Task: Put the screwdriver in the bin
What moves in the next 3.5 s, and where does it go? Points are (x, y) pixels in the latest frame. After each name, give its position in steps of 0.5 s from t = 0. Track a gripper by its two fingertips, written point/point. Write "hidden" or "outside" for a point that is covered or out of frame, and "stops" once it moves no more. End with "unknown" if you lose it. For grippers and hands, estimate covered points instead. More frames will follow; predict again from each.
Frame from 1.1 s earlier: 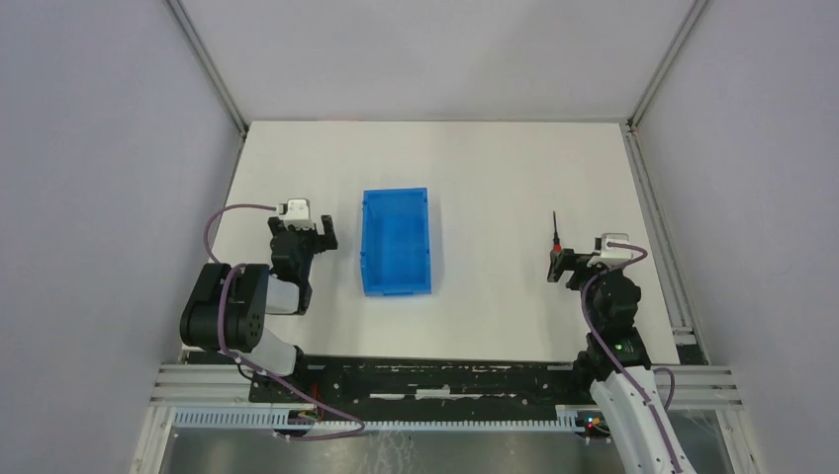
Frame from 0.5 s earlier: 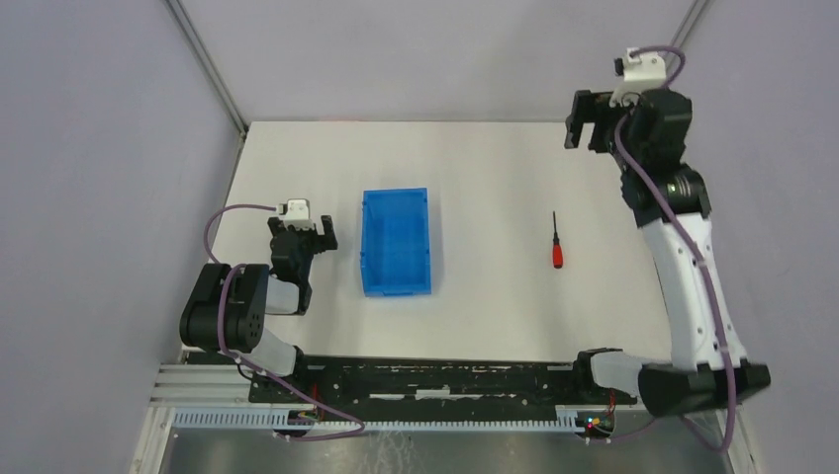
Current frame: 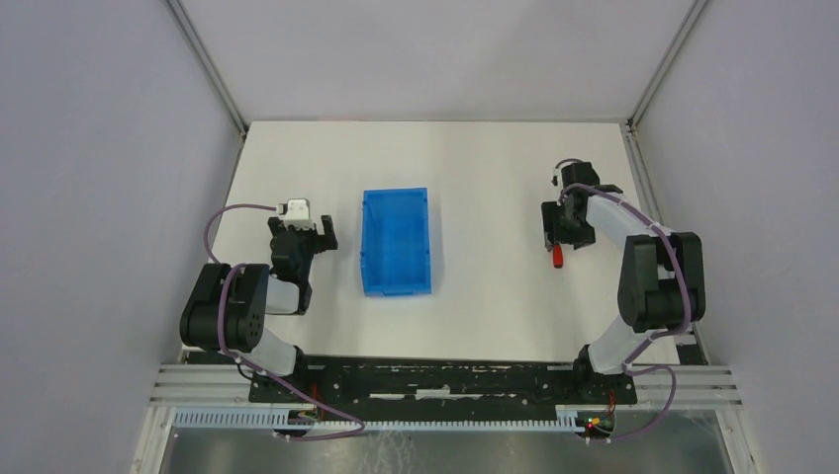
red-handled screwdriver: (556, 242) (561, 218) (522, 189) (436, 208) (396, 236) (395, 246) stops
robot's right gripper: (549, 247)/(572, 246) (560, 241)/(560, 241) (554, 200)/(556, 200) (397, 225)/(399, 224) (398, 250)/(401, 249) (393, 251)/(404, 246) (379, 238)/(396, 229) (462, 194)/(503, 182)

